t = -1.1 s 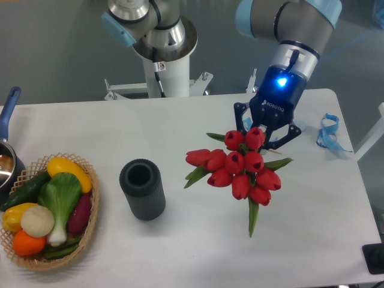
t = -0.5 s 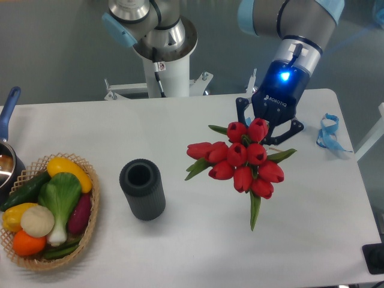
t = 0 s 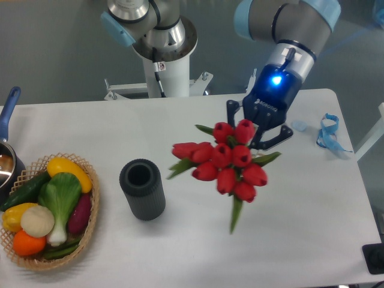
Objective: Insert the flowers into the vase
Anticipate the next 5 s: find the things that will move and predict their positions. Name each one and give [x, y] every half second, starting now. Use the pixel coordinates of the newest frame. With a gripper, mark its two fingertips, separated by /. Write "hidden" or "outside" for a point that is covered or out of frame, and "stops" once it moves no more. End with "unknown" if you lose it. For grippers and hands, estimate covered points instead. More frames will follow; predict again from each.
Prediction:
red tulip bouquet: [227, 161] [159, 143] [108, 120] [100, 125] [105, 139] [110, 153] [113, 163] [117, 172] [128, 176] stops
gripper: [247, 162]/[236, 157] [176, 158]/[167, 149] [119, 144]/[112, 134] [104, 138]/[98, 129] [108, 148]/[102, 138] [119, 169]/[113, 159] [127, 179]/[120, 169] [128, 183]/[121, 172] [146, 188]/[124, 157] [163, 179]/[139, 151] [259, 149]/[227, 134]

